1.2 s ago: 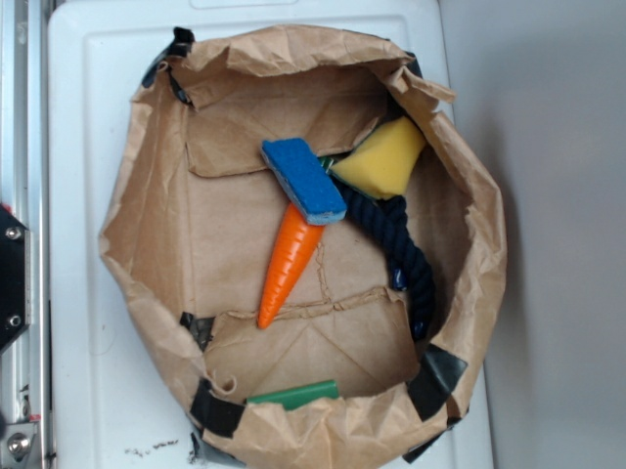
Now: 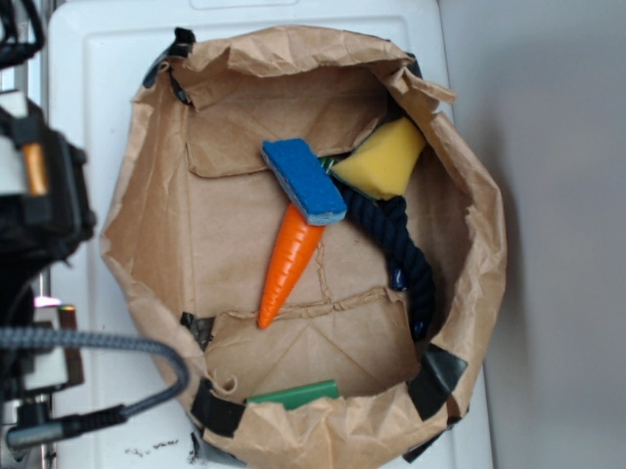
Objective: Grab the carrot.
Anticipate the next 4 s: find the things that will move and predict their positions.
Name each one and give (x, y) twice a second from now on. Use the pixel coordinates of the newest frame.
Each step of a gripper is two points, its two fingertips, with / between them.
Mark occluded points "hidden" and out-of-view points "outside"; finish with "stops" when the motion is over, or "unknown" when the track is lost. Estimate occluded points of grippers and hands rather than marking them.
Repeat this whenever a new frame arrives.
orange toy carrot: (292, 250) hidden hidden (292, 250) (292, 250) (292, 250) (292, 250) (305, 256) (300, 262)
black robot gripper: outside (235, 195)/(256, 327) (263, 188)/(290, 313) (291, 181)/(323, 298) (280, 180)/(316, 291) (258, 177)/(304, 272) (276, 184)/(331, 252) (289, 210)/(351, 260) (273, 221)/(338, 264)

